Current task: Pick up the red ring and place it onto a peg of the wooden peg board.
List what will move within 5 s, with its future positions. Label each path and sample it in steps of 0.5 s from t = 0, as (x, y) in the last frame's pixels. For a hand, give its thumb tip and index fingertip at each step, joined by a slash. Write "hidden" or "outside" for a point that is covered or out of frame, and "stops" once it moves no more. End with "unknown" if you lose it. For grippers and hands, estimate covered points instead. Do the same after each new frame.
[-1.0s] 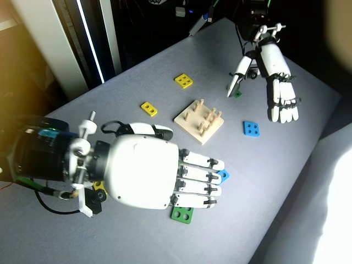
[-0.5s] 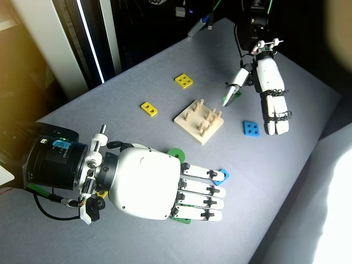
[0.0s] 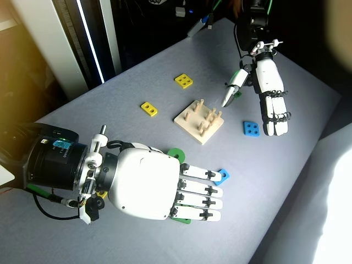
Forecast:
left robot hand: (166, 156)/(221, 177) (166, 144)/(215, 166) (166, 147)/(208, 166) (165, 150)/(202, 166) (166, 150)/(201, 166) (167, 150)/(199, 166) (168, 151)/(197, 166) (167, 151)/(195, 166) (168, 152)/(194, 165) (169, 153)/(191, 163) (169, 153)/(188, 160)

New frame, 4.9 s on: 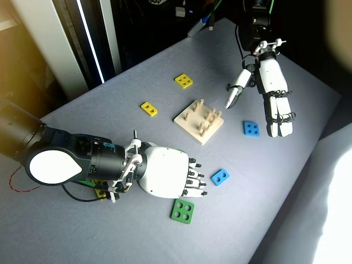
left robot hand: (169, 154)/(188, 161) (169, 151)/(186, 158) (175, 133)/(191, 138) (176, 118)/(191, 122) (181, 109)/(194, 111) (184, 106)/(198, 107) (187, 104)/(201, 105) (190, 103)/(204, 103) (189, 104)/(203, 104) (189, 105)/(202, 106) (189, 107)/(204, 107)
right robot hand: (226, 108)/(274, 137) (227, 108)/(274, 137) (228, 108)/(277, 136) (230, 108)/(279, 135) (230, 108)/(279, 135) stops

